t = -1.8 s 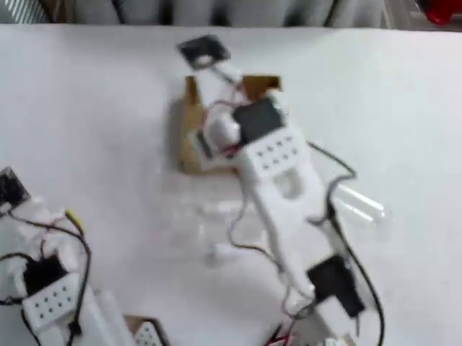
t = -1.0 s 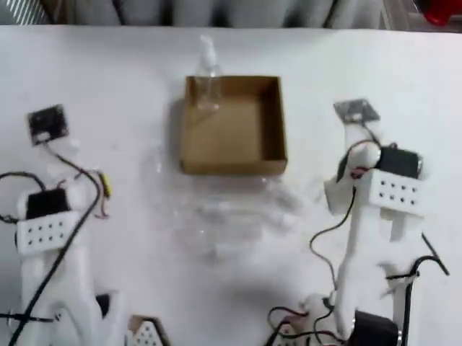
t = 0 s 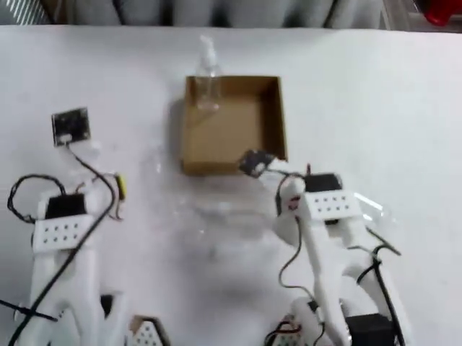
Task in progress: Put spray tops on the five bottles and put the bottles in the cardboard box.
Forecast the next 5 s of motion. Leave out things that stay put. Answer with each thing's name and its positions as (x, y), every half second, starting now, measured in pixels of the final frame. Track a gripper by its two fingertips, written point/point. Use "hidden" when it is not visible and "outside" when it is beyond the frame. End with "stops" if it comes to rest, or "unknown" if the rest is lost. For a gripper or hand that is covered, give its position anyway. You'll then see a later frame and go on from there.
left gripper: (104, 192)/(120, 190) (104, 192)/(120, 190) (104, 192)/(120, 189) (105, 192)/(121, 189) (106, 194)/(122, 191) (105, 194)/(120, 191) (99, 178)/(116, 174) (107, 162)/(132, 159) (126, 165)/(158, 162) (134, 169)/(168, 163) (135, 170)/(172, 163)
right gripper: (284, 221)/(297, 204) (284, 225)/(292, 204) (283, 229)/(288, 207) (281, 233)/(284, 210) (279, 233)/(285, 210) (277, 231)/(289, 212) (279, 228)/(289, 214) stops

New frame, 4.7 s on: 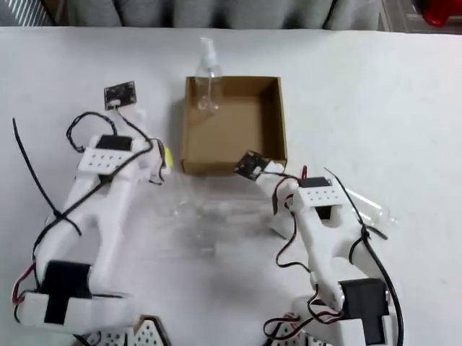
clear plastic bottle: (165, 183) (165, 183) (165, 183) (164, 184) (161, 185) (162, 185) (162, 185) (159, 185) stops
left gripper: (135, 168)/(171, 161) (134, 172)/(173, 164) (134, 175)/(176, 166) (136, 182)/(177, 171) (136, 186)/(176, 174) (133, 181)/(174, 170) (137, 182)/(175, 170) (141, 182)/(174, 173) (142, 181)/(173, 176) (142, 181)/(181, 174) (139, 177)/(177, 172)

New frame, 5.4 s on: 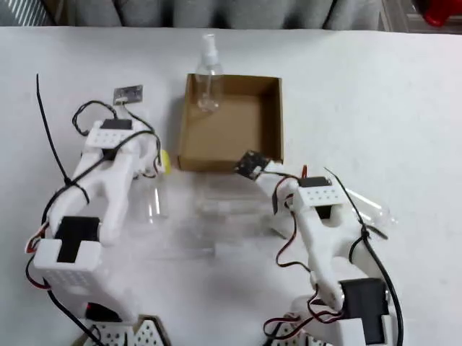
white spray top: (279, 220) (279, 220) hidden hidden (289, 120) (253, 48) (217, 61) (217, 61) (220, 60) (228, 52) (231, 49)
clear plastic bottle: (152, 189) (142, 190) (139, 191) (136, 192) (132, 185) (121, 141) (114, 126) (127, 133) (146, 124) (149, 125) (167, 133)
left gripper: (139, 177)/(168, 172) (128, 181)/(158, 176) (126, 181)/(156, 176) (121, 180)/(151, 175) (115, 173)/(147, 169) (97, 107)/(126, 97) (92, 99)/(123, 93) (106, 110)/(138, 105) (128, 107)/(164, 103) (129, 106)/(168, 105) (149, 118)/(191, 125)
right gripper: (280, 226)/(288, 216) (280, 226)/(288, 216) (287, 209)/(297, 198) (301, 180)/(314, 169) (279, 120)/(299, 117) (238, 47)/(263, 39) (199, 56)/(231, 44) (199, 56)/(231, 44) (202, 54)/(236, 44) (208, 44)/(249, 42) (212, 39)/(253, 42)

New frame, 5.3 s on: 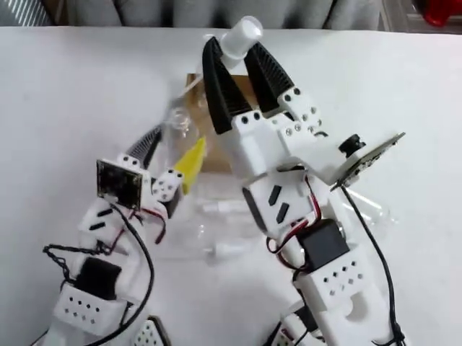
white spray top: (232, 47) (217, 55) (215, 56) (217, 58) (201, 72) (185, 86) (169, 99) (174, 107) stops
right gripper: (214, 37)/(255, 41) (196, 48)/(237, 49) (192, 51)/(234, 49) (194, 54)/(238, 51) (180, 69)/(217, 62) (166, 83)/(196, 73) (152, 98)/(175, 84) (150, 101)/(189, 74) (169, 83)/(191, 70) (177, 75)/(186, 72) (189, 79)/(196, 76)

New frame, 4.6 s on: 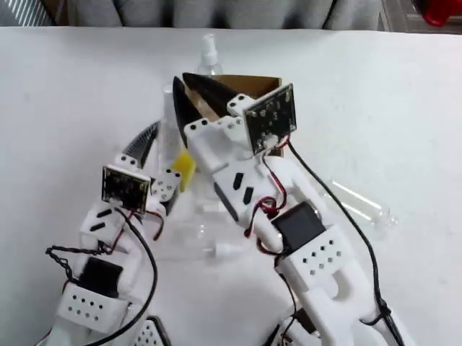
white spray top: (172, 107) (173, 107) (173, 108) (161, 101) (135, 79) (136, 79) (137, 85) (139, 90) (145, 97) (148, 108) (151, 114)
clear plastic bottle: (173, 143) (173, 143) (173, 143) (172, 139) (159, 126) (154, 126) (156, 129) (157, 132) (164, 137) (168, 141) (173, 144)
left gripper: (160, 120)/(199, 134) (159, 120)/(198, 133) (159, 120)/(199, 133) (154, 118)/(193, 125) (134, 105)/(173, 105) (135, 112)/(170, 108) (136, 114)/(173, 112) (137, 117)/(175, 116) (141, 120)/(180, 122) (144, 124)/(183, 127) (148, 126)/(188, 129)
right gripper: (175, 76)/(183, 74) (192, 79)/(199, 77) (206, 66)/(213, 63) (207, 84)/(215, 82) (209, 142)/(216, 139) (175, 174)/(180, 170) (171, 178)/(176, 174) (166, 182)/(171, 177) (166, 183)/(171, 178) (170, 181)/(175, 175) (172, 180)/(177, 174)

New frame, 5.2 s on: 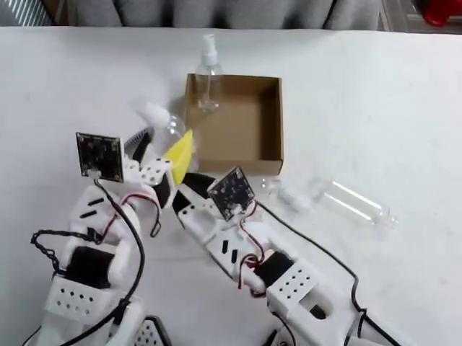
white spray top: (154, 115) (163, 105) (173, 95) (182, 79) (191, 66) (199, 72) (202, 74) stops
clear plastic bottle: (176, 145) (182, 135) (188, 125) (196, 110) (204, 98) (209, 100) (210, 102) (208, 103) (207, 99) (206, 102) (206, 103)
left gripper: (152, 127)/(191, 130) (159, 117)/(199, 120) (167, 107)/(206, 110) (176, 93)/(214, 96) (185, 83)/(221, 85) (191, 89)/(226, 90) (192, 90)/(227, 91) (190, 91)/(225, 92) (190, 87)/(223, 89) (189, 90)/(222, 92) (190, 91)/(222, 93)
right gripper: (173, 180)/(178, 174) (225, 185)/(231, 182) (277, 191)/(284, 191) (309, 200)/(315, 202) (308, 210)/(315, 211) stops

